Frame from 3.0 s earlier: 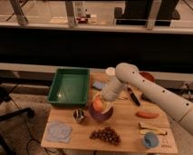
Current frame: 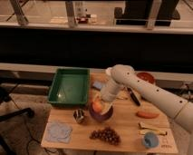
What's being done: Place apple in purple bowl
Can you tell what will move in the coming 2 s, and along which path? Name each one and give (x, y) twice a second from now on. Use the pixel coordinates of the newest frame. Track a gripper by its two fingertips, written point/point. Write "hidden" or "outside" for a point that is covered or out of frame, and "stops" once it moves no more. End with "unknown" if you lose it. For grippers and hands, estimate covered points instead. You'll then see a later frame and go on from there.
robot's right gripper: (97, 108)/(96, 107) (97, 109)/(97, 108) (98, 110)/(97, 109) (99, 114)/(93, 105) (102, 117)/(90, 100)

